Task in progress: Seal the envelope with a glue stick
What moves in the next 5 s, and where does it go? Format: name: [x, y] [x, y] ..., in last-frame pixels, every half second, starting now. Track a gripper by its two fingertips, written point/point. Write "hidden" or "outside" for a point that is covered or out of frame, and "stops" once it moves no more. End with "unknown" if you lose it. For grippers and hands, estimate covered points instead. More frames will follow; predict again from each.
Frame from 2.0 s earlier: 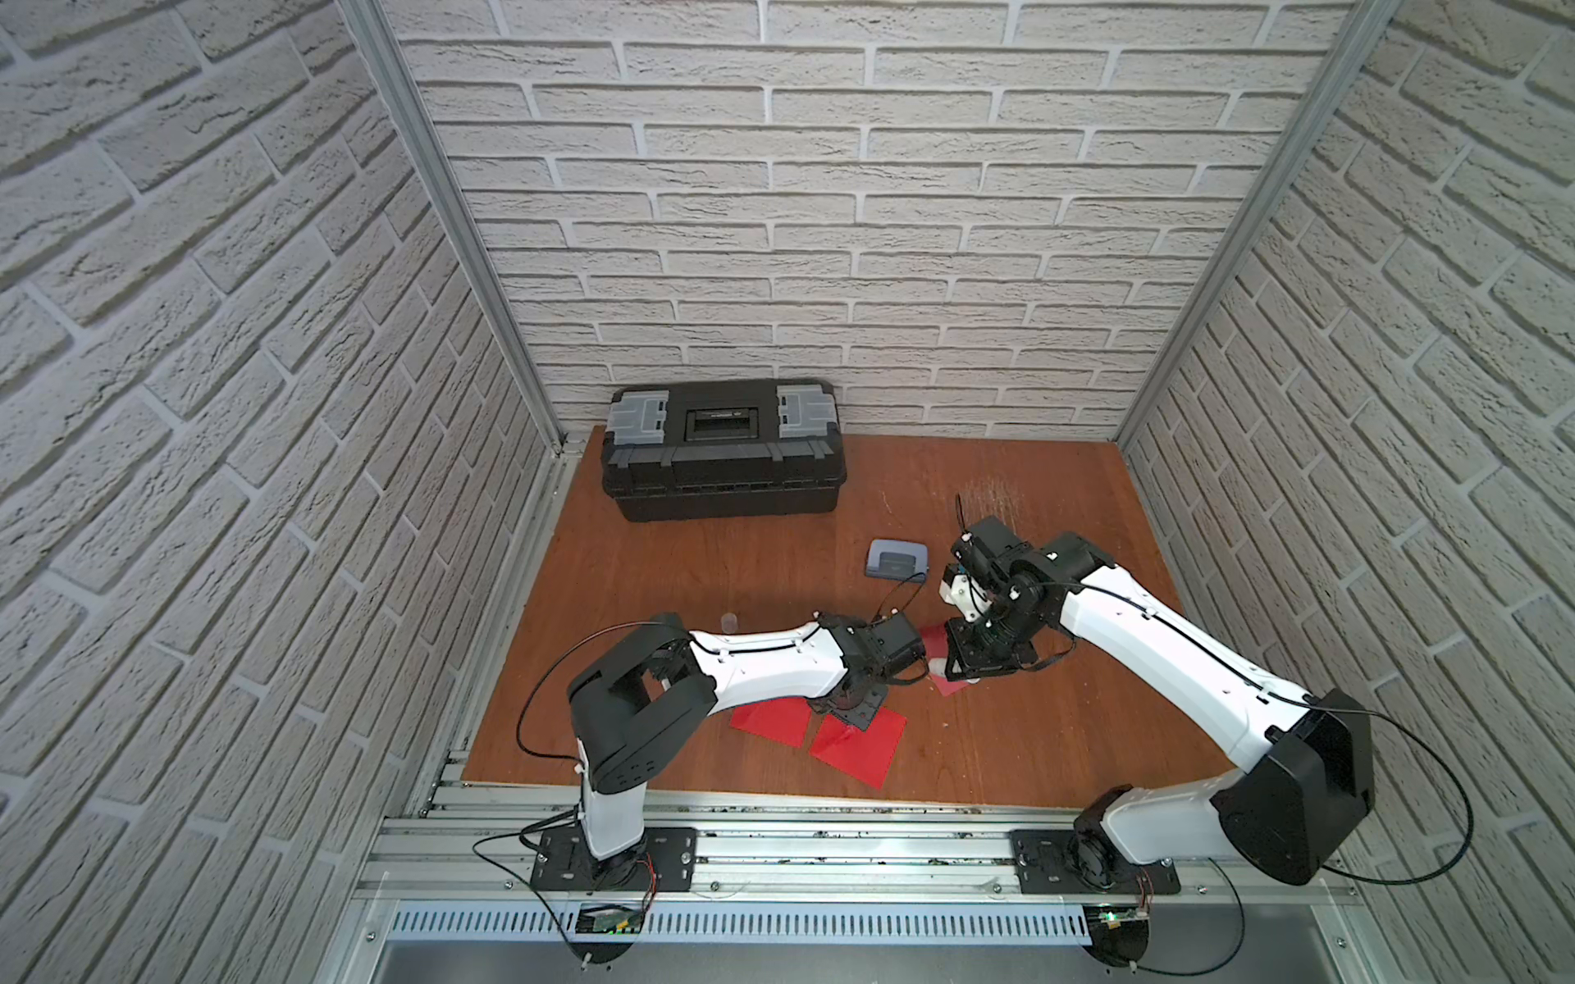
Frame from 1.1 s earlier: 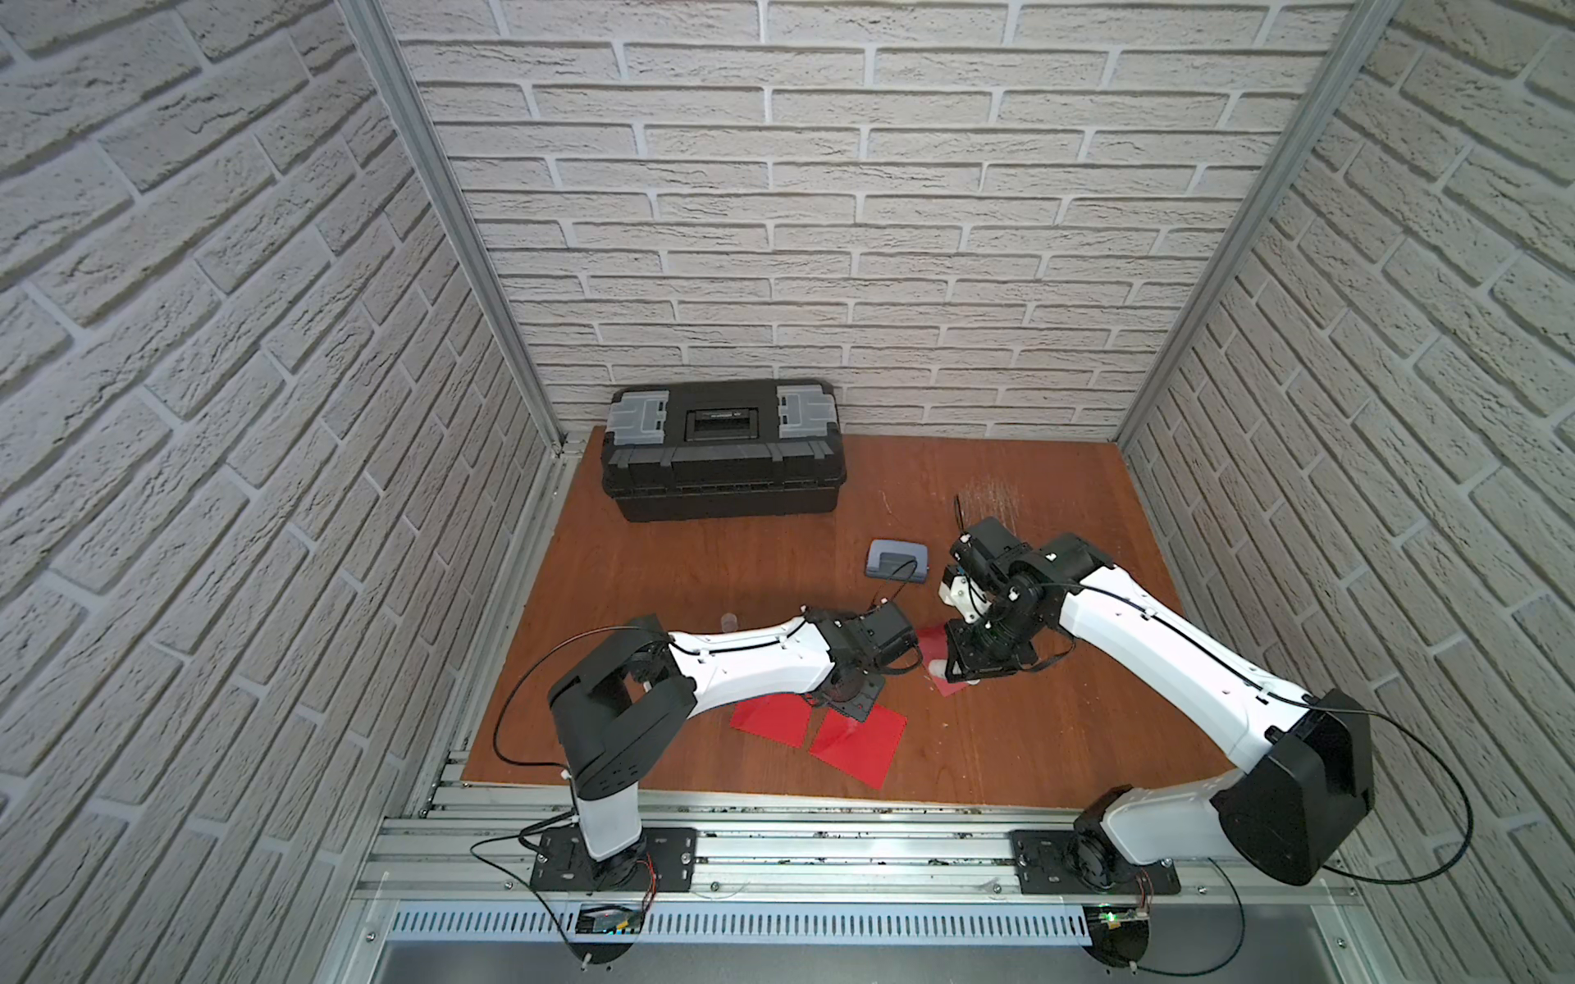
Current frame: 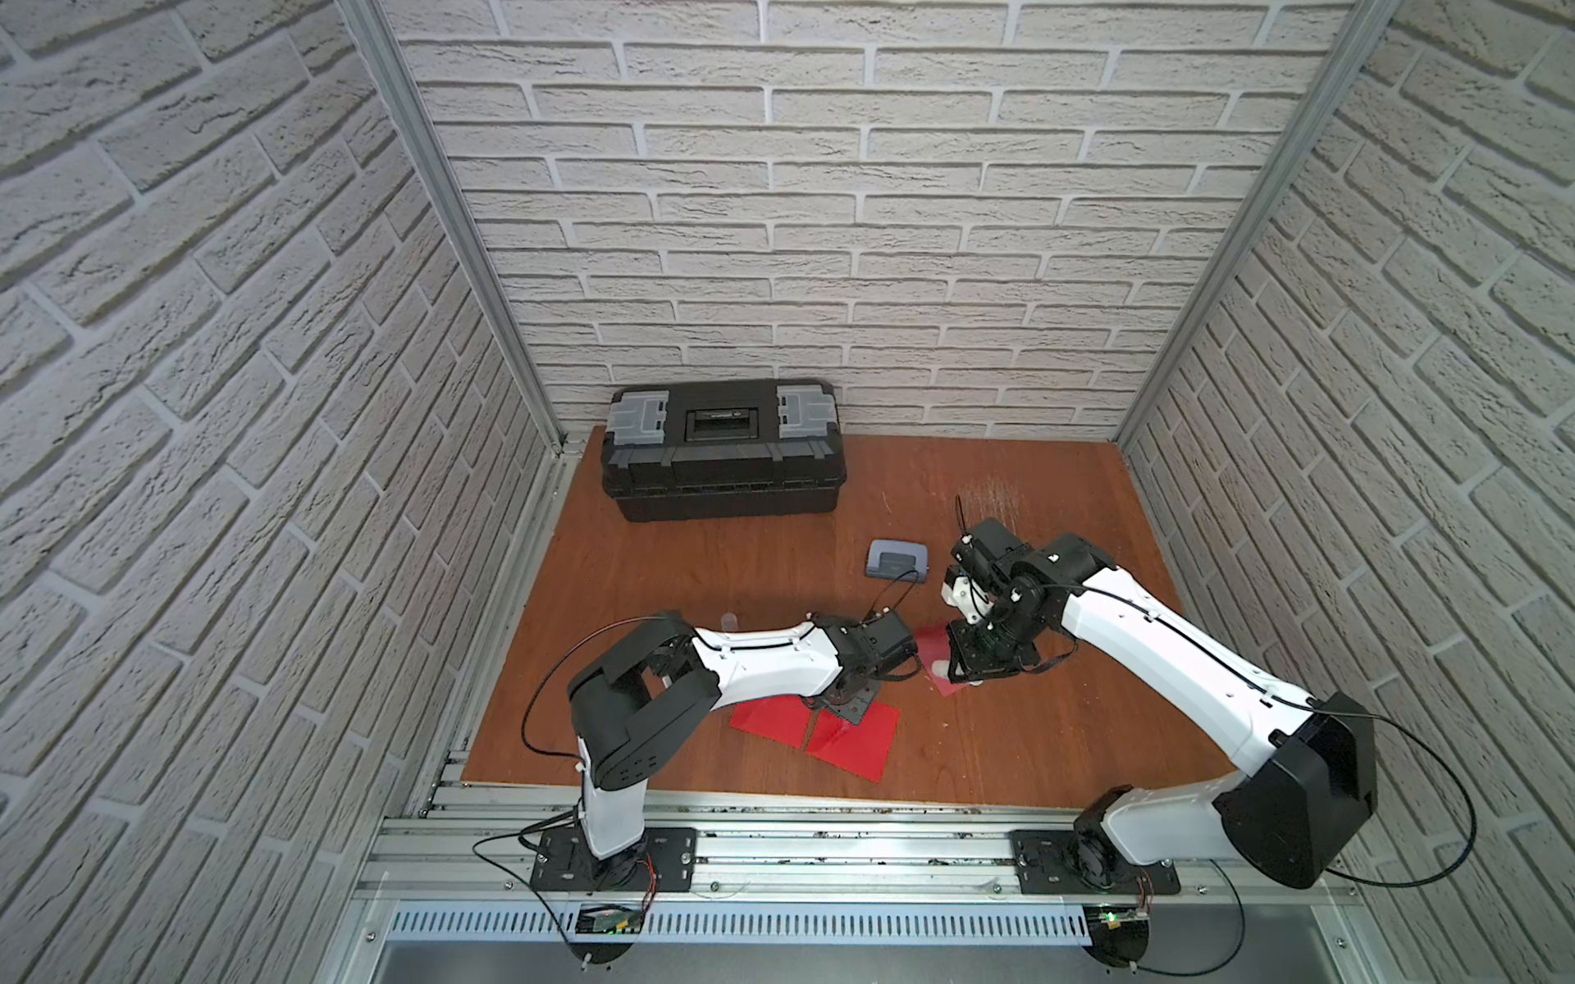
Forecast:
red envelope: [775, 711] [724, 718] stops
red envelope: [854, 736] [810, 696] stops
pinkish-red envelope: [952, 654] [952, 654] [952, 654] [952, 654] [952, 654] [952, 654] [951, 654] [944, 665] [933, 714] [935, 726] [936, 738]
white glue stick: [952, 664] [952, 659] [970, 640] [1024, 613] [1029, 620] [1027, 621] [1019, 624] [991, 639] [952, 682] [946, 690] [939, 699]
robot's left gripper: [829, 691]/[834, 695] [758, 691]/[764, 694] [765, 653]/[778, 658] [882, 633]/[893, 644] [915, 624]/[926, 636] [917, 628]/[922, 634] [919, 629]/[920, 631] [902, 660]/[902, 660] [894, 715]/[894, 715] [892, 735]/[892, 735] [894, 738]/[894, 738]
robot's right gripper: [949, 677]/[963, 676] [949, 670]/[963, 669] [966, 650]/[980, 650] [1020, 623]/[1035, 626] [1027, 629]/[1041, 632] [1027, 631]/[1042, 634] [1022, 631]/[1036, 634] [987, 645]/[1001, 646] [946, 696]/[960, 694] [942, 726]/[956, 722] [927, 720]/[941, 717]

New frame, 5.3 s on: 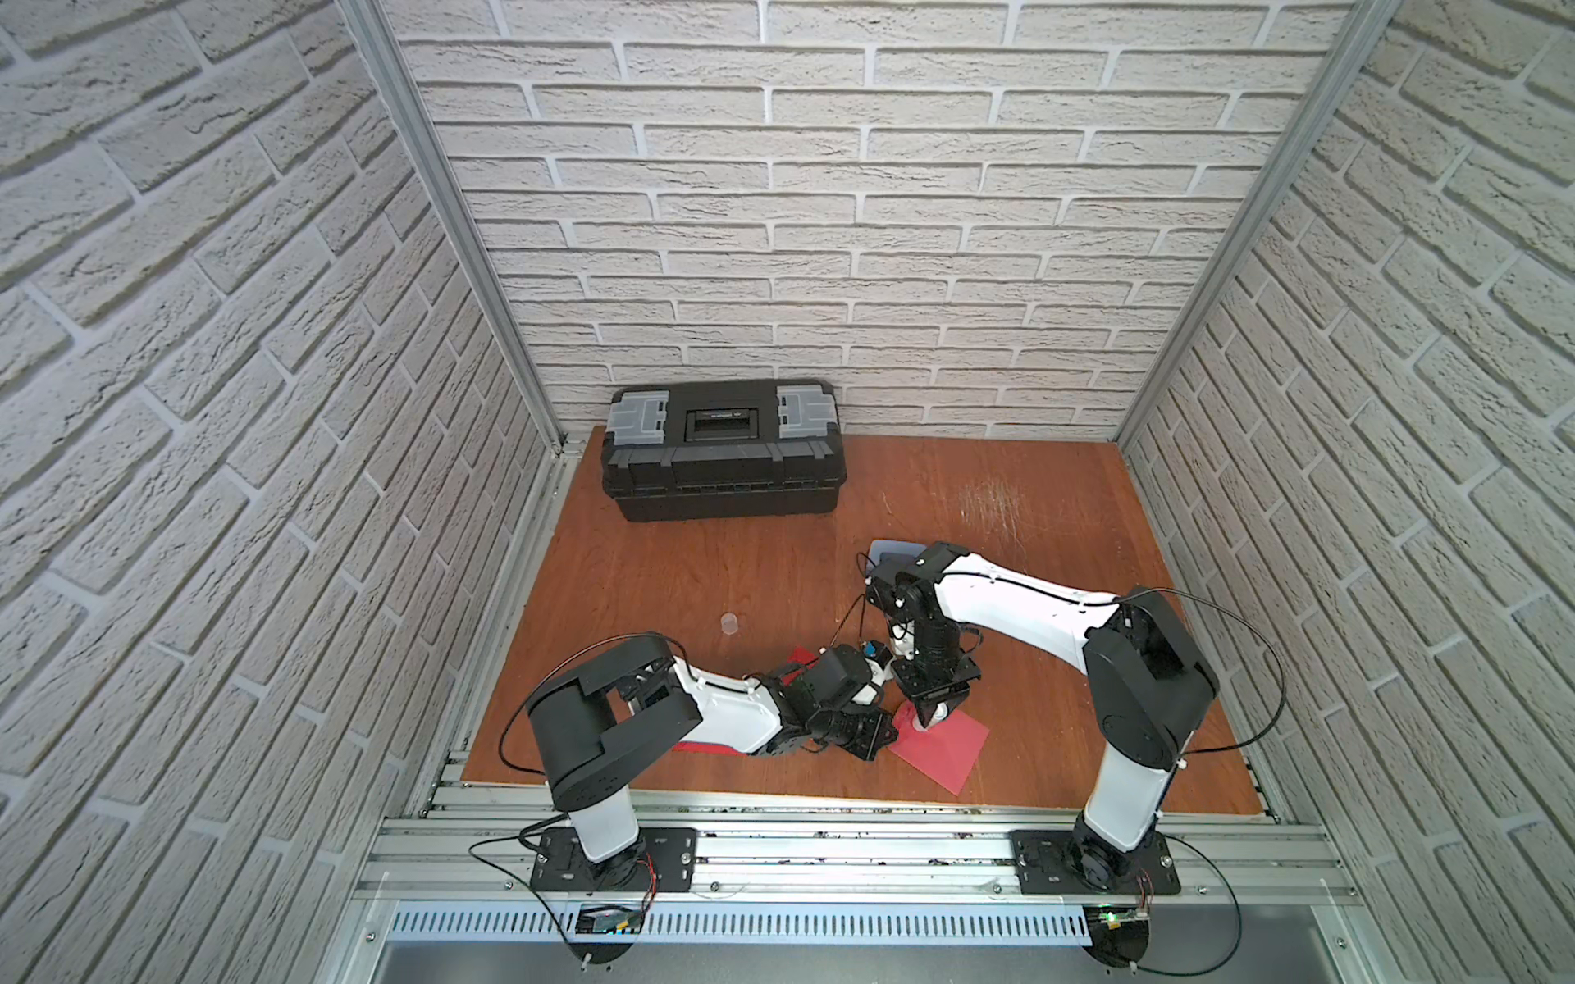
robot's left gripper: [895, 739]/[895, 739] [897, 741]/[897, 741] [899, 743]/[899, 743] [874, 746]/[874, 746] [868, 696]/[889, 723] [897, 682]/[912, 722] [922, 686]/[932, 719] [913, 687]/[923, 725] [931, 680]/[940, 714] stops

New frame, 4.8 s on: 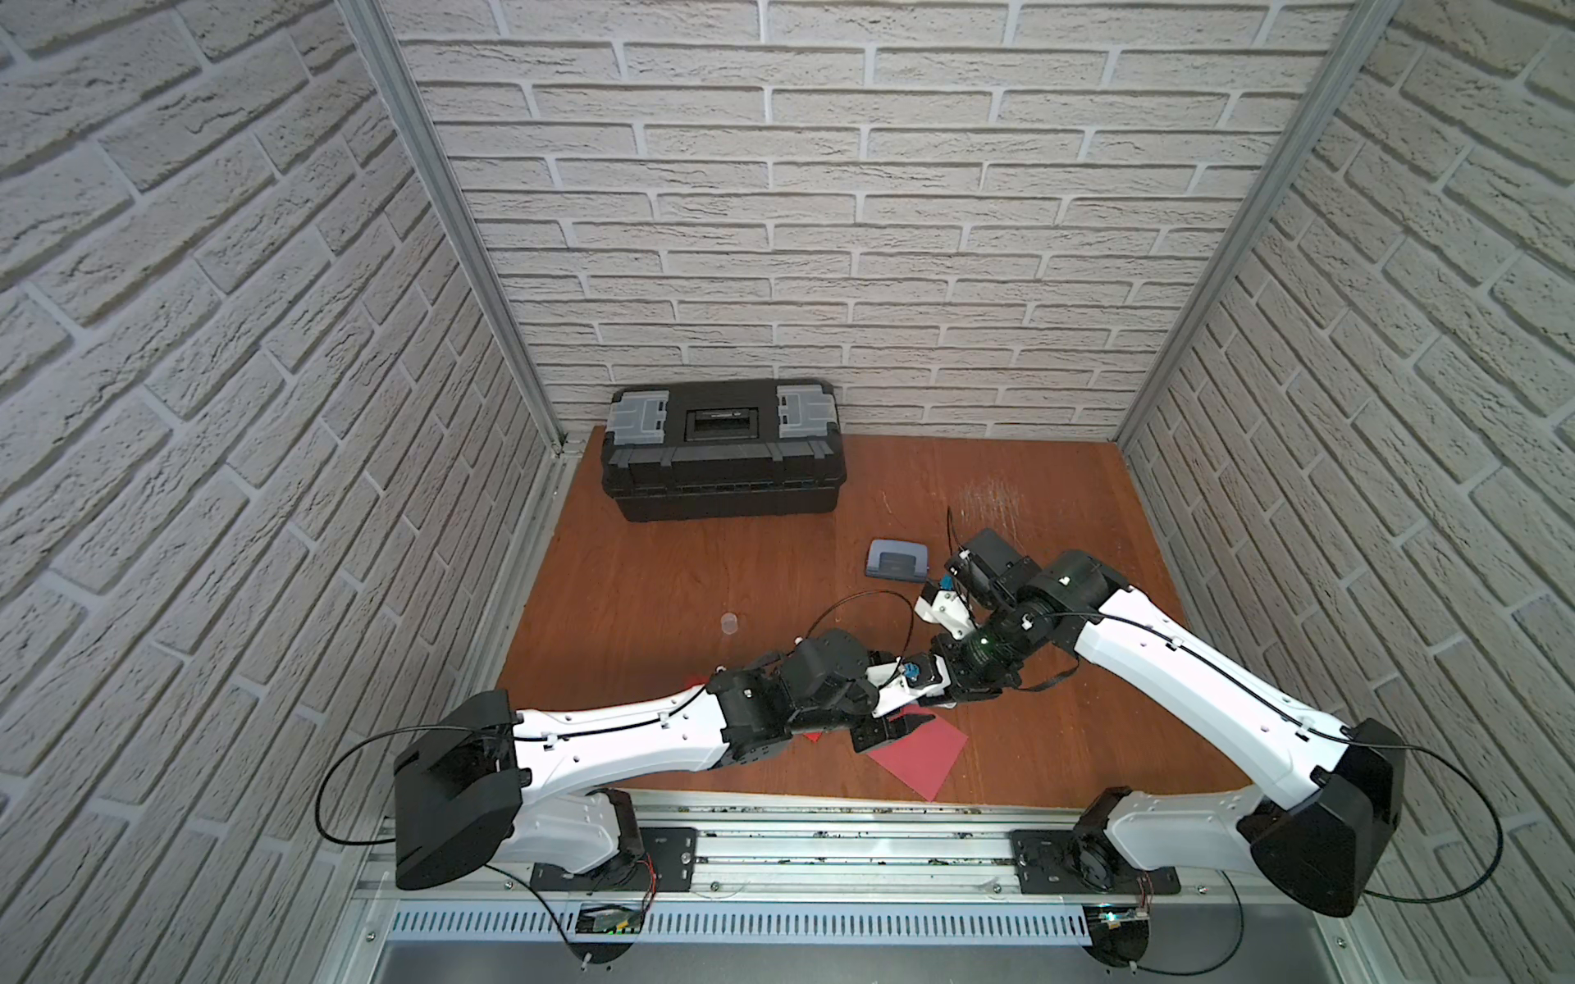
white glue stick: [935, 686] [935, 684] [935, 681] [937, 686] [938, 690] [936, 697] [929, 706] [918, 714] [915, 717] [913, 718] [923, 728]
robot's left gripper: [918, 678]/[929, 713] [923, 687]/[928, 704] [919, 679]/[925, 693] [873, 690]/[892, 715] [851, 731]/[867, 746] [861, 735]/[872, 745] [871, 736]/[871, 736] stops
robot's right gripper: [917, 700]/[929, 700] [920, 698]/[933, 698] [917, 687]/[930, 687] [929, 683]/[942, 682] [935, 688]/[949, 687] [933, 691]/[947, 690] [923, 714]/[937, 711] [906, 721]/[920, 716] [898, 722]/[911, 716] [899, 725]/[911, 720] [901, 743]/[914, 738]

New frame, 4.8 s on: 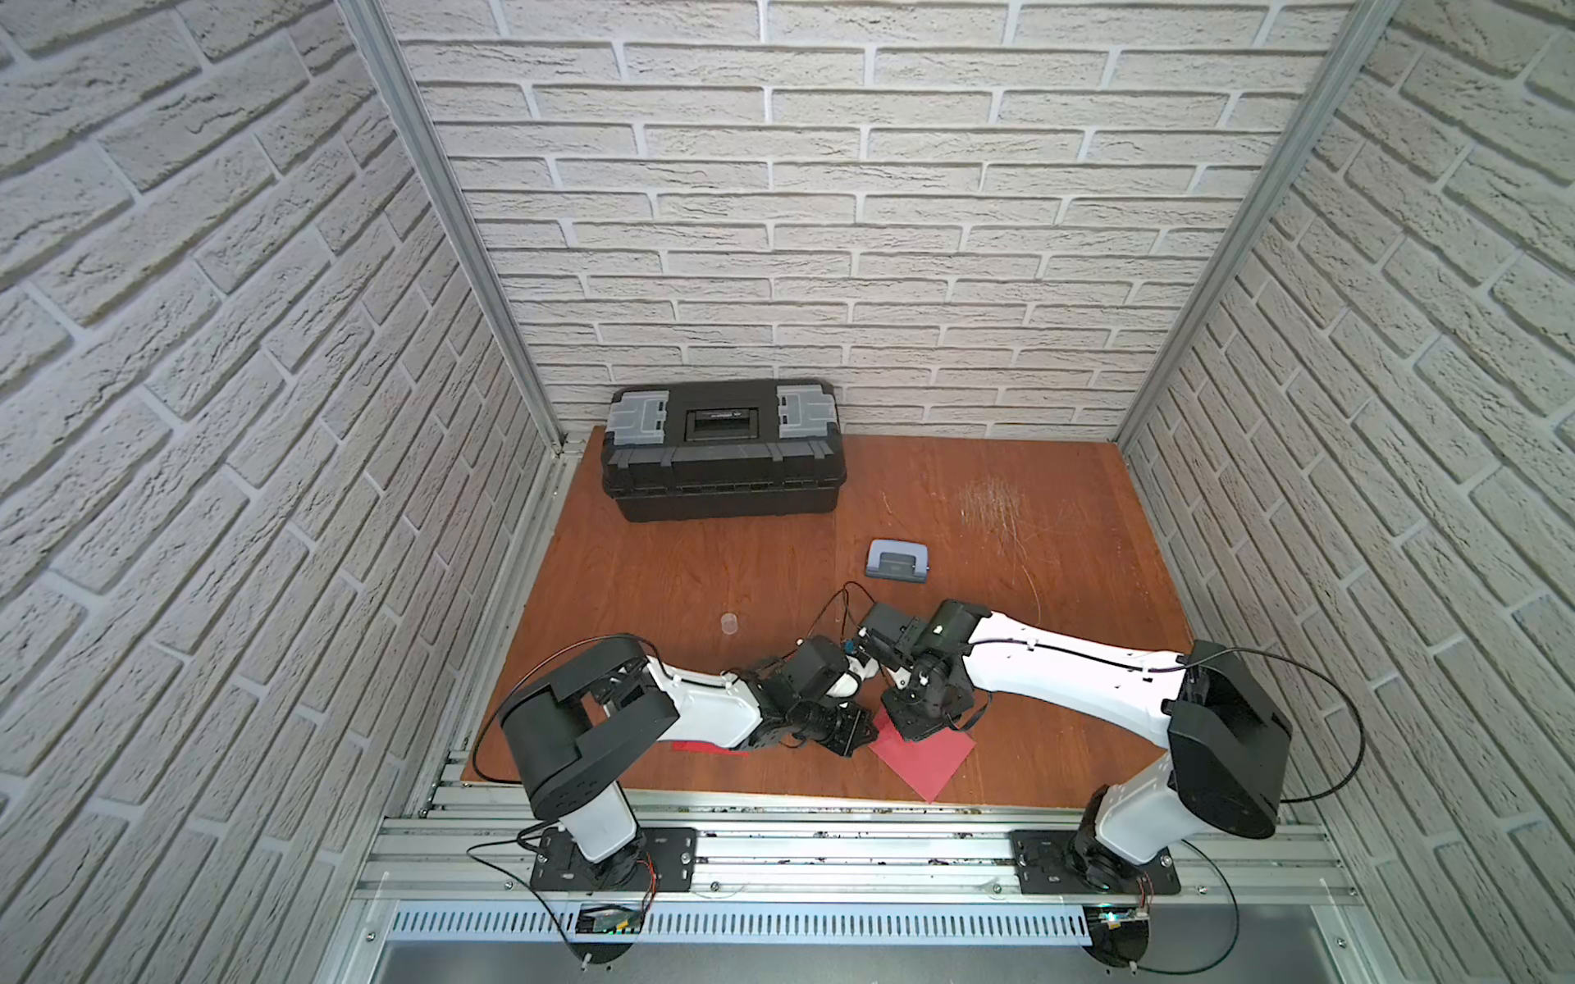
robot's right gripper: [903, 730]/[916, 724] [918, 737]/[931, 731] [903, 734]/[917, 730] [892, 720]/[906, 716] [895, 712]/[908, 707] [890, 706]/[903, 701] [893, 710]/[906, 704] [881, 723]/[895, 718] [880, 705]/[894, 701] [924, 700]/[938, 699] [933, 717]/[947, 716]

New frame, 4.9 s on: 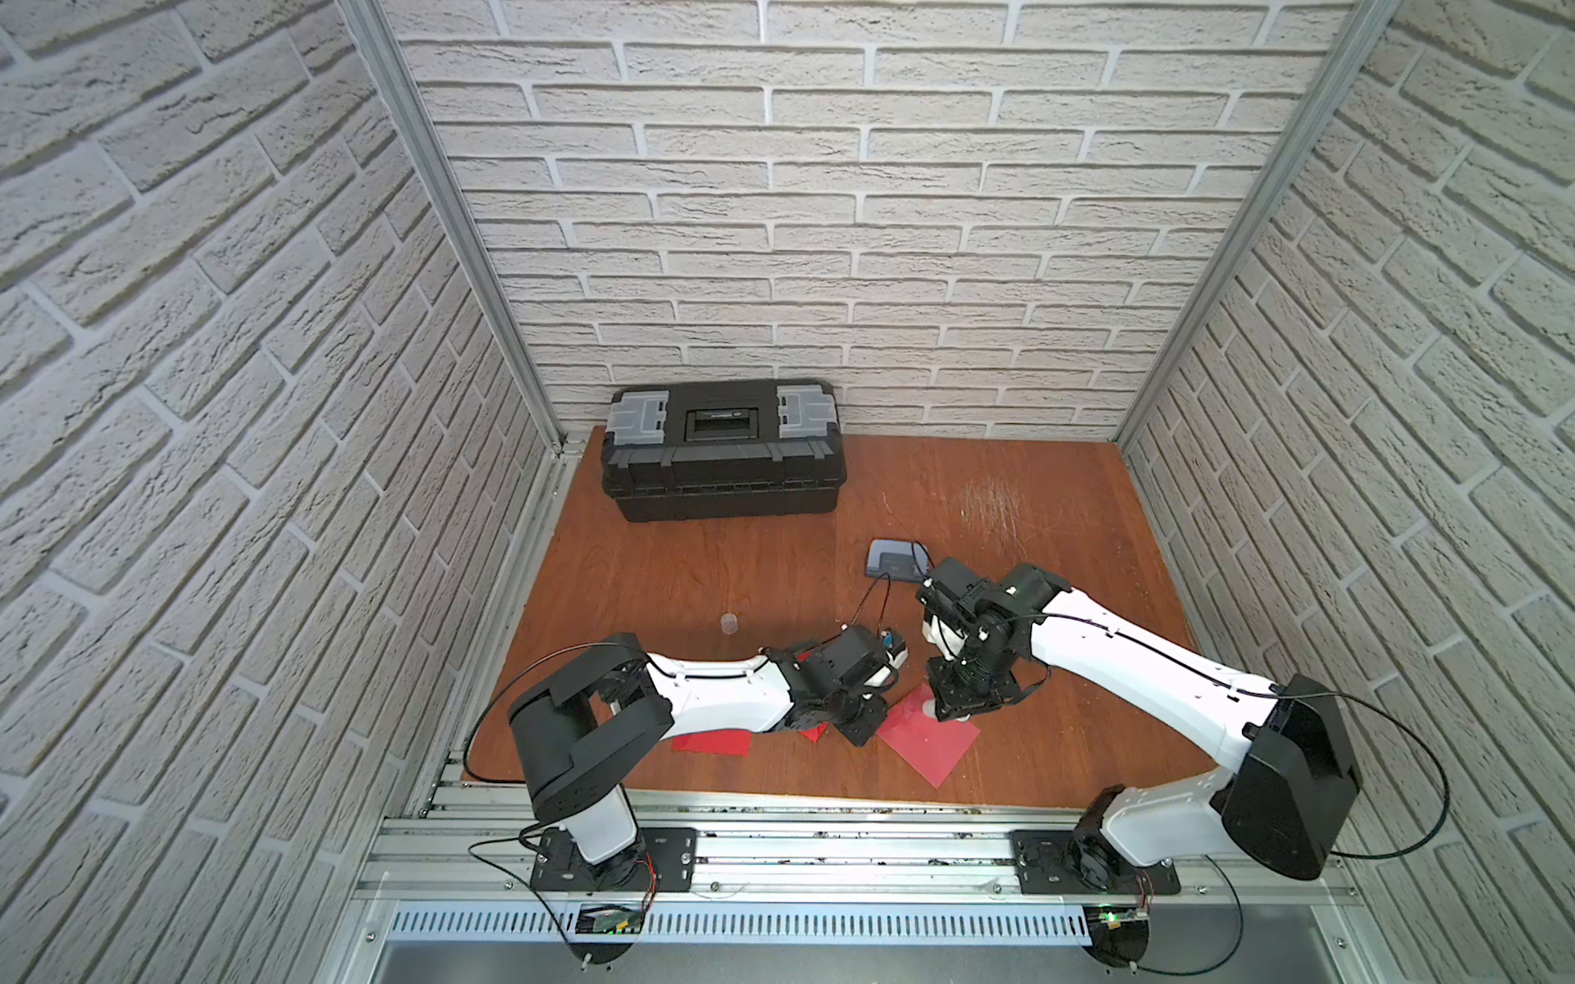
pinkish-red envelope: [928, 736] [930, 740] [928, 740] [928, 736] [930, 731] [923, 738] [923, 738] [924, 738] [937, 745] [949, 754] [950, 760]
white glue stick: [938, 704] [933, 708] [928, 704] [928, 701] [928, 699] [930, 664] [950, 664] [950, 667] [953, 670] [967, 670] [1005, 651]
robot's left gripper: [869, 707]/[883, 720] [875, 717]/[885, 724] [878, 719]/[878, 719] [879, 720]/[879, 720] [880, 720]/[880, 720] [869, 726]/[878, 732] [882, 688]/[889, 692] [890, 706]/[894, 709] [902, 720]/[906, 723] [907, 725]/[917, 734] [905, 727]/[916, 742]
robot's right gripper: [935, 715]/[949, 714] [918, 722]/[932, 719] [909, 715]/[922, 712] [910, 716]/[923, 713] [915, 707]/[928, 703] [927, 671]/[940, 672] [946, 673]/[960, 674] [948, 675]/[962, 676] [949, 677]/[962, 678] [964, 683]/[978, 684] [1011, 654]/[1025, 657]

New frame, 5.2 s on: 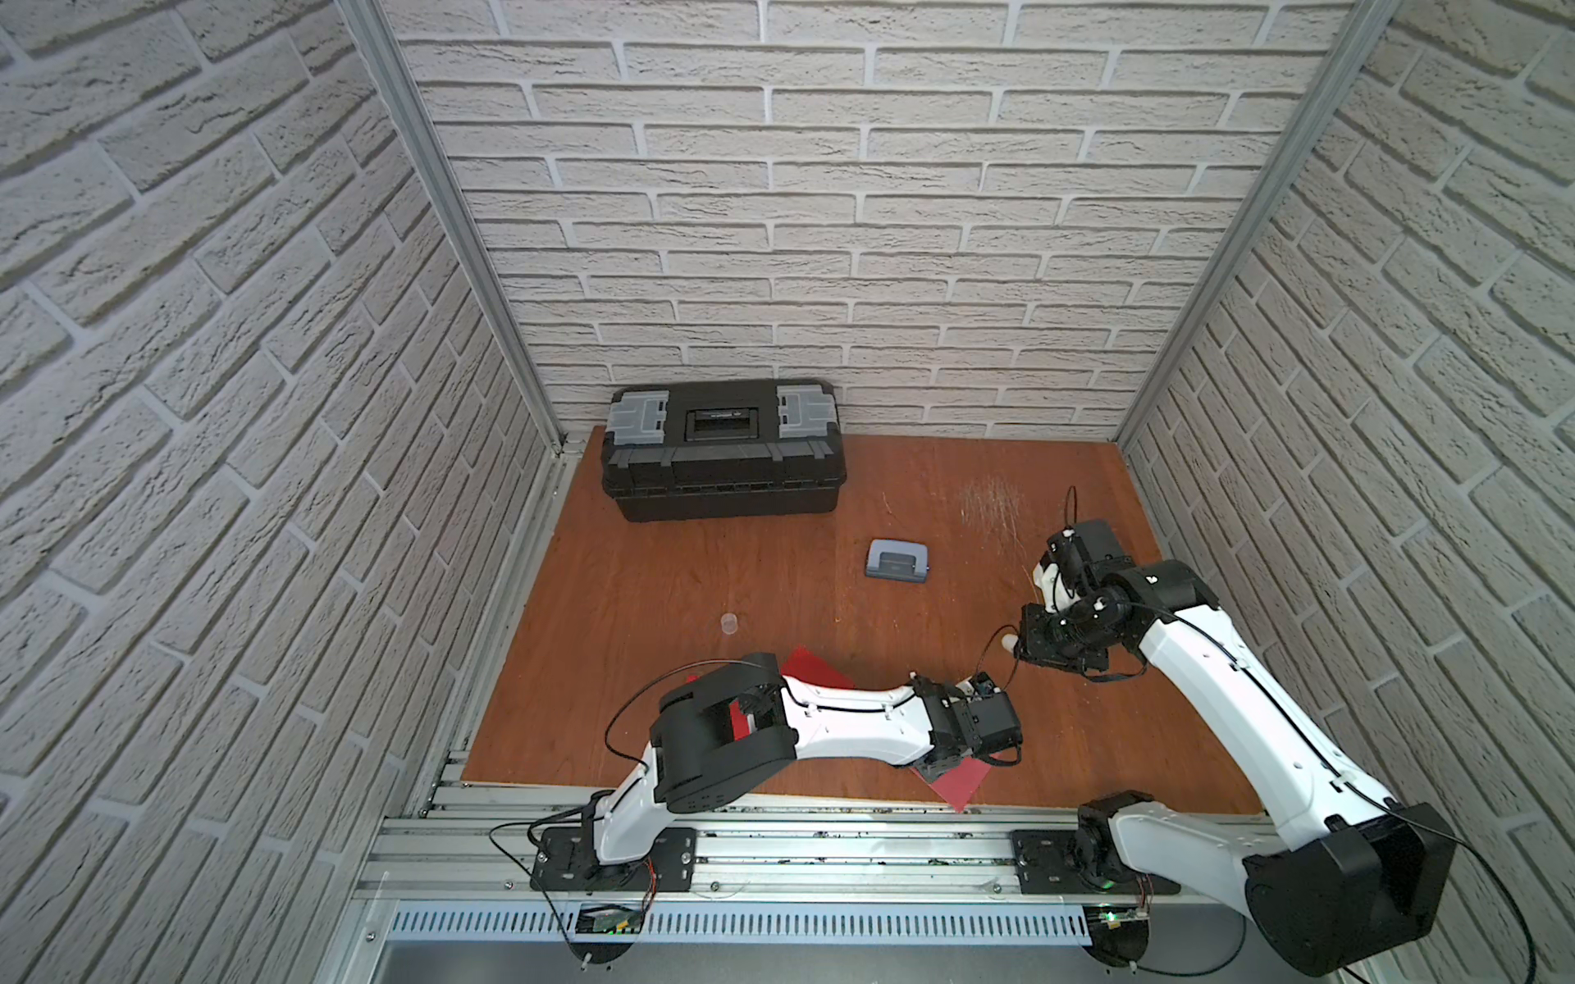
pinkish-red envelope: [950, 763] [896, 748] [891, 750] stops
robot's left gripper: [903, 725]/[914, 740] [852, 709]/[864, 724] [862, 722]/[869, 730] [869, 740]/[869, 740] [867, 737]/[868, 739] [859, 728]/[862, 733] [868, 712]/[872, 716] [867, 726]/[871, 730] stops

